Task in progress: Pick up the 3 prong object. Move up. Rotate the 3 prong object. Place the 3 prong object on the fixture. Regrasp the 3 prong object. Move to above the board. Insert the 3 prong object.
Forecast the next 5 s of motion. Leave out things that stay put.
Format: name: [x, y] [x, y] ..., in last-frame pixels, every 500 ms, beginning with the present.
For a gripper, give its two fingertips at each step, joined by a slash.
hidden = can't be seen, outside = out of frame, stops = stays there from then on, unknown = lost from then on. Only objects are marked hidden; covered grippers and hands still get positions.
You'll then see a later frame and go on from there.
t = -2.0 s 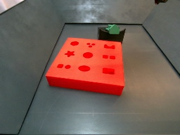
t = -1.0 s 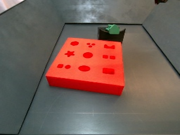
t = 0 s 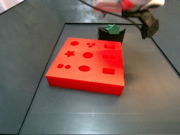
green three-prong peg: [113, 29] [113, 29] [115, 19] [117, 9] [119, 1] hidden hidden hidden hidden hidden hidden
gripper: [123, 18]/[105, 17] [122, 29]/[104, 28] [117, 30]/[109, 30] [120, 17]/[112, 17] [123, 1]/[114, 1] outside outside outside outside outside outside

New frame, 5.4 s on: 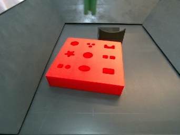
green three-prong peg: [90, 0] [103, 0] [103, 0] [104, 5] [101, 15] [100, 18] [96, 20] [92, 22] [93, 22] stops
gripper: outside outside outside outside [108, 8]/[98, 9] [107, 12]/[97, 13] [103, 17]/[94, 19] [98, 17]/[89, 19] [100, 16]/[92, 18] stops

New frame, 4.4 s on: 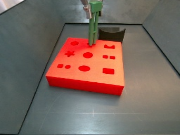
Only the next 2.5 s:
green three-prong peg: [94, 22] [94, 22] [93, 23] [93, 24] [92, 28] [90, 35]
gripper: [99, 17]/[92, 18] [99, 17]/[92, 19] [99, 17]/[92, 19] [99, 18]/[92, 20] [96, 23]/[91, 25] [94, 29]/[89, 33]

